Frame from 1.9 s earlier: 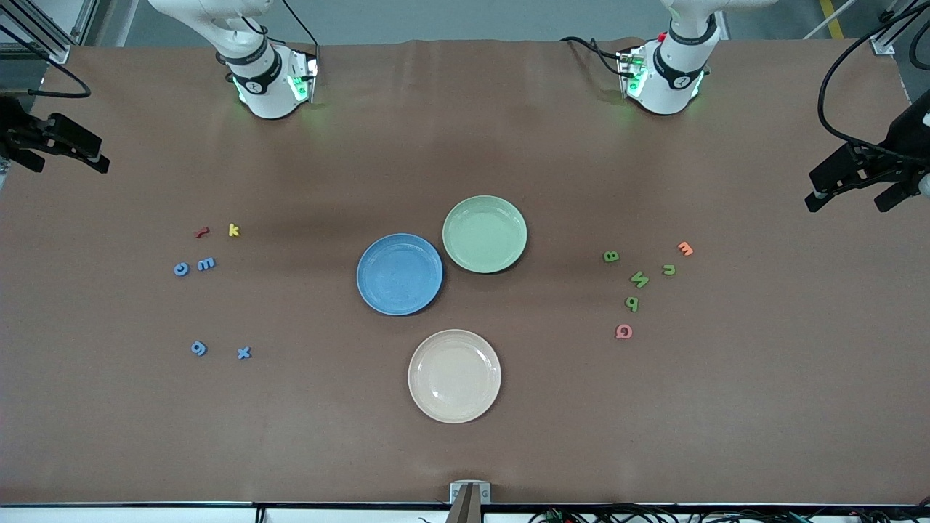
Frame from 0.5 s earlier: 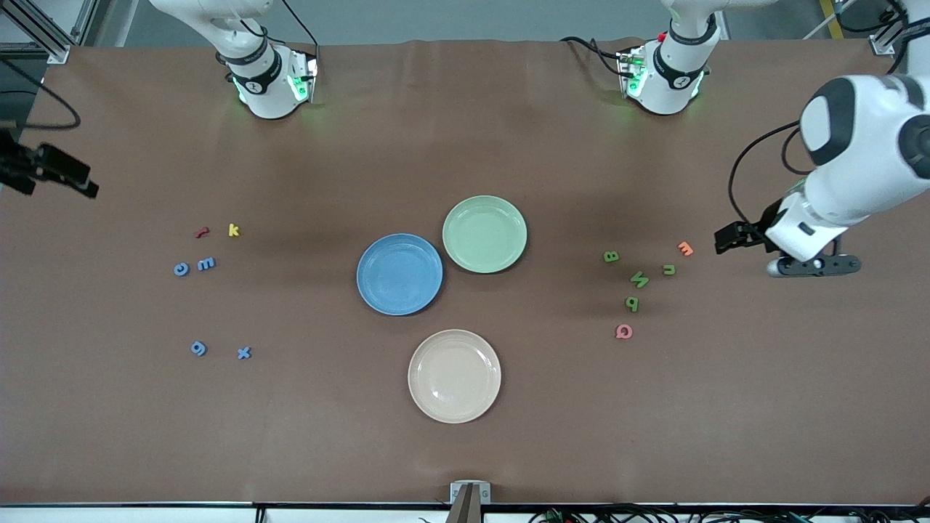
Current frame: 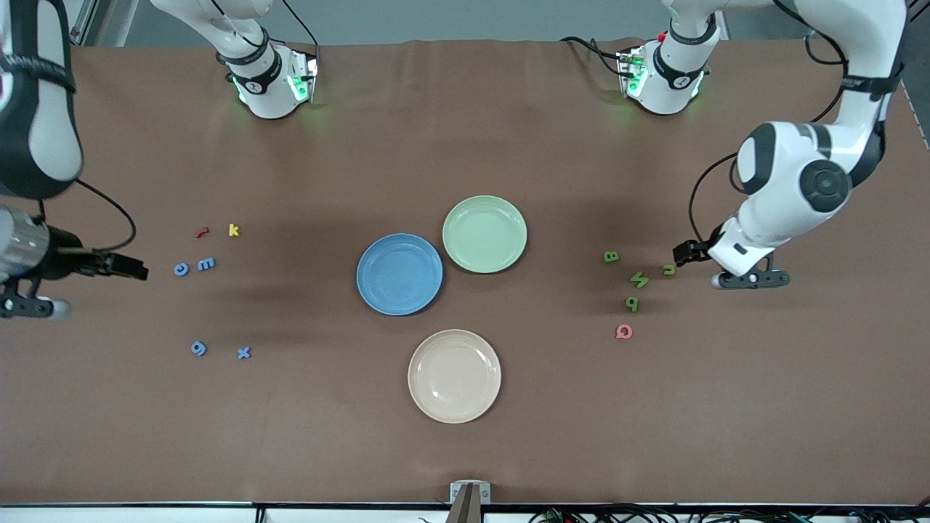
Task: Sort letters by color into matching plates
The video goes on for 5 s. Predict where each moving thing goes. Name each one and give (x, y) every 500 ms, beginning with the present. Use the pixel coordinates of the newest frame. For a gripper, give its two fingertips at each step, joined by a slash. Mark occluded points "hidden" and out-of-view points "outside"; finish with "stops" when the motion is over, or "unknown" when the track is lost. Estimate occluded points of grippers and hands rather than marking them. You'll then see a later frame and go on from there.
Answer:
blue letter g: (199, 349) (199, 349) hidden hidden hidden hidden hidden hidden hidden (395, 285) (395, 285)
robot's left gripper: (680, 264)/(720, 263) (661, 275)/(700, 273) (661, 272)/(694, 271) (656, 273)/(685, 272) (662, 275)/(678, 274) (666, 275)/(676, 274) (660, 259)/(671, 259) (585, 237)/(596, 235) (529, 223)/(539, 220) (496, 223)/(506, 221) (489, 225)/(498, 222)
robot's right gripper: (96, 271)/(144, 274) (154, 328)/(184, 331) (180, 350)/(207, 352) (181, 351)/(207, 353) (186, 350)/(211, 352) (194, 352)/(208, 353) (247, 326)/(261, 330) (358, 282)/(371, 288) (369, 268)/(396, 283) (284, 301)/(320, 310) (213, 330)/(241, 333)

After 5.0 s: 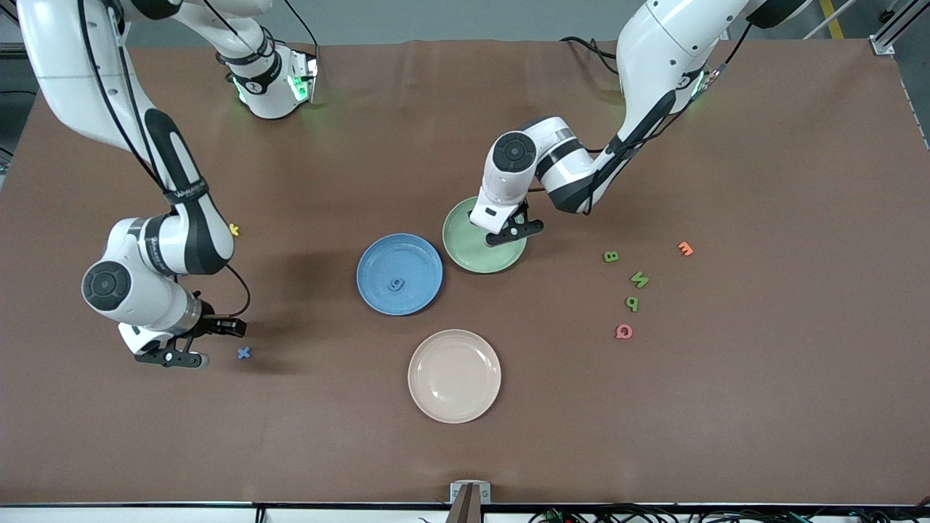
blue letter x: (244, 353) (244, 353) (244, 353) hidden hidden hidden hidden (403, 270) stops
robot's left gripper: (489, 225)/(498, 222) (483, 225)/(500, 220) (500, 240)/(536, 231) (555, 249)/(592, 240) (588, 256)/(623, 244) (593, 262)/(627, 252) (590, 263)/(624, 254) (590, 263)/(620, 255) (598, 265)/(617, 260) (601, 266)/(616, 262) (588, 264)/(601, 260)
robot's right gripper: (213, 330)/(241, 333) (223, 342)/(250, 345) (228, 349)/(253, 351) (236, 354)/(255, 355) (247, 354)/(257, 355) (326, 315)/(337, 318) (383, 274)/(393, 278) (367, 261)/(398, 276) (257, 270)/(296, 280) (189, 269)/(227, 274) (167, 266)/(201, 270)

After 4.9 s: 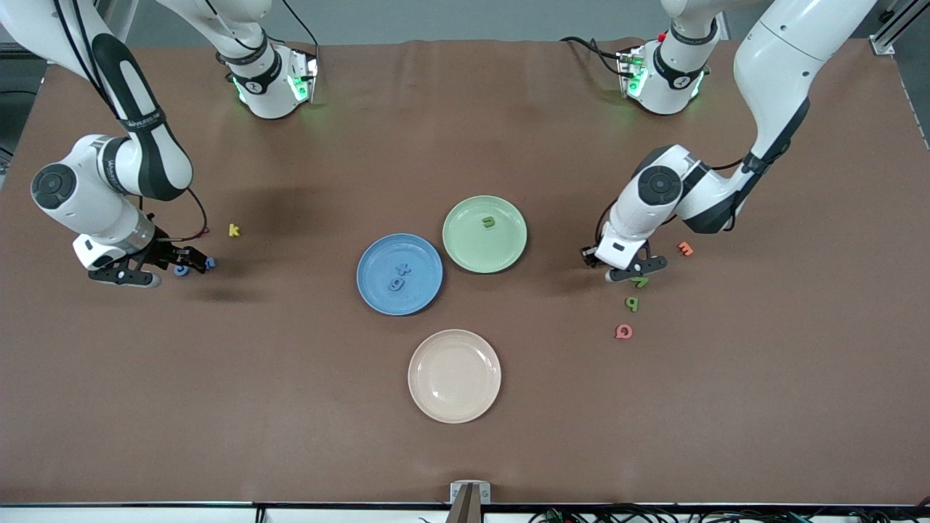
blue letter E: (206, 264) hidden hidden (206, 264) (206, 264) hidden hidden hidden (391, 275) stops
robot's left gripper: (592, 265)/(605, 261) (556, 254)/(569, 249) (502, 242)/(515, 237) (497, 244)/(510, 239) (495, 254)/(527, 241) (537, 266)/(573, 254) (595, 266)/(633, 261) (625, 273)/(663, 270) (616, 276)/(653, 276) (619, 279)/(656, 280) (626, 284)/(648, 284)
robot's right gripper: (167, 266)/(202, 270) (182, 265)/(212, 268) (187, 265)/(215, 268) (191, 263)/(219, 265) (200, 264)/(215, 265) (229, 267)/(244, 269) (340, 254)/(355, 261) (384, 251)/(404, 262) (332, 260)/(367, 274) (198, 274)/(226, 278) (149, 270)/(175, 271)

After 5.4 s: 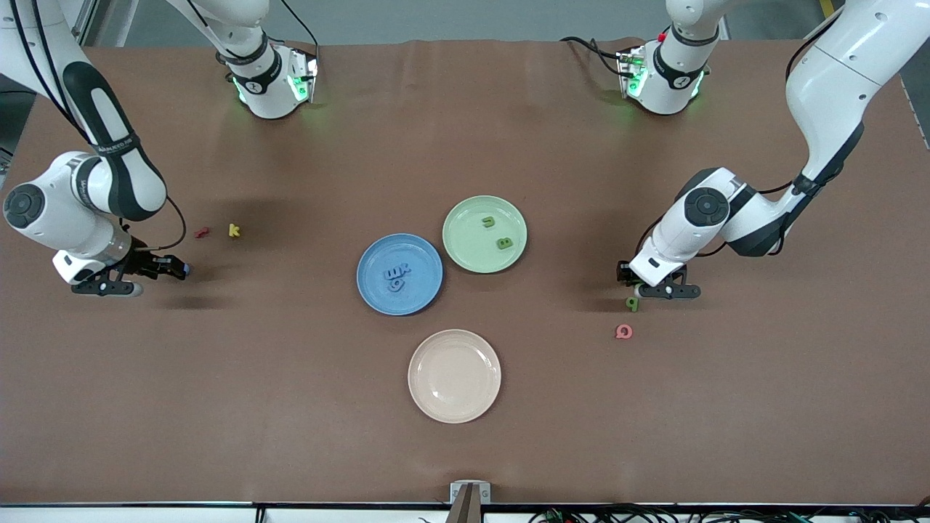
round blue letter G: (182, 269) hidden hidden hidden hidden hidden hidden hidden (382, 260) stops
robot's left gripper: (628, 284)/(647, 285) (626, 283)/(643, 283) (592, 267)/(610, 265) (523, 239)/(541, 235) (487, 231)/(504, 226) (472, 244)/(489, 239) (464, 250)/(485, 243) (470, 262)/(506, 251) (522, 268)/(559, 260) (577, 282)/(615, 279) (613, 295)/(653, 295)
robot's right gripper: (157, 276)/(182, 276) (165, 278)/(190, 277) (171, 272)/(196, 271) (170, 271)/(188, 270) (173, 271)/(186, 271) (230, 266)/(244, 269) (354, 242)/(367, 249) (387, 248)/(400, 256) (375, 244)/(407, 264) (315, 243)/(355, 258) (196, 230)/(245, 235)

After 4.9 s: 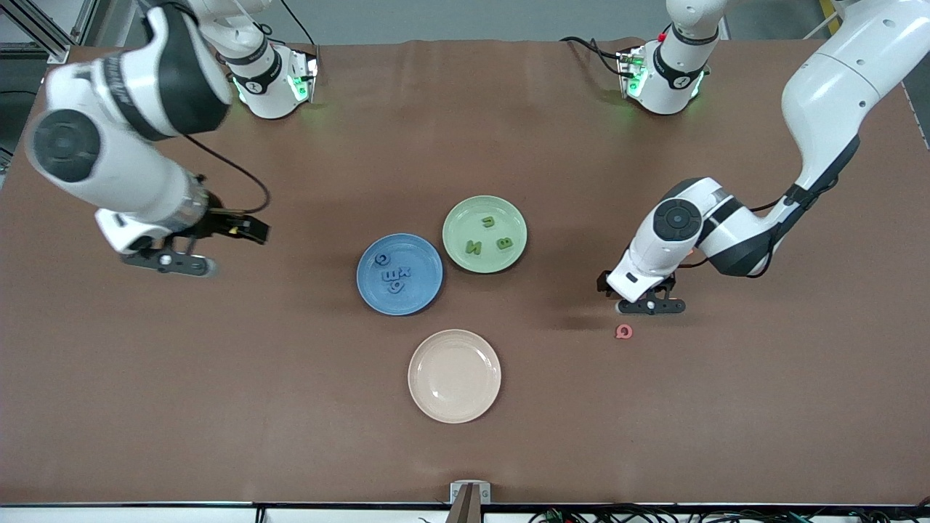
robot's left gripper: (610, 294)/(649, 294) (621, 303)/(659, 303) (621, 305)/(648, 306) (624, 306)/(637, 307) (626, 307)/(637, 307) (609, 285)/(621, 285) (528, 230)/(539, 229) (482, 221)/(493, 219) (467, 228)/(478, 226) (456, 235)/(486, 229) (473, 258)/(510, 250)
robot's right gripper: (211, 231)/(259, 238) (118, 215)/(171, 219) (61, 195)/(119, 201) (53, 201)/(112, 207) (58, 191)/(117, 197) (59, 174)/(118, 179) (59, 154)/(119, 160) (60, 155)/(119, 160) (48, 145)/(106, 149) (54, 148)/(112, 151) (69, 139)/(126, 142)

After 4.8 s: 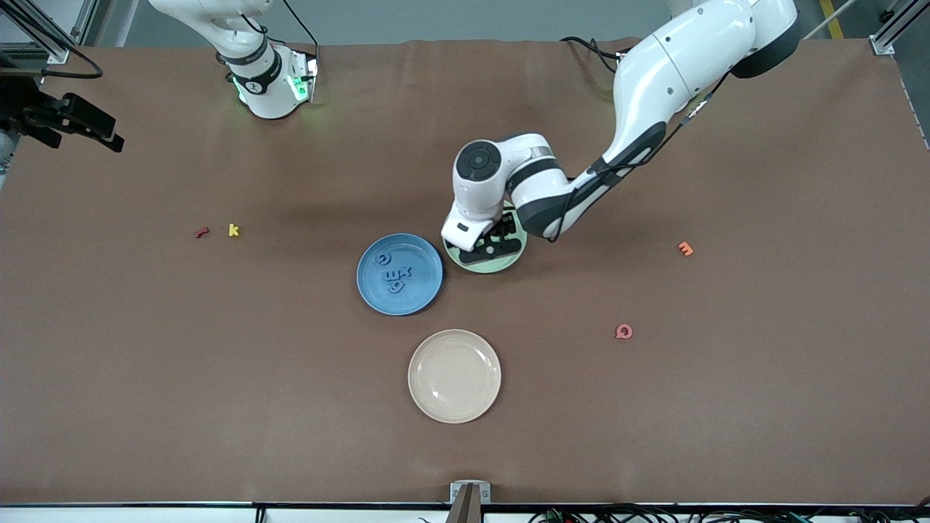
robot's left gripper: (461, 248)/(498, 239) (492, 255)/(532, 251) (566, 247)/(608, 248) (658, 259)/(702, 260) (741, 250)/(789, 247) (783, 238)/(840, 234) (816, 236)/(876, 231) (810, 238)/(869, 234) (800, 234)/(858, 230) (807, 233)/(866, 228) (813, 232)/(873, 227)

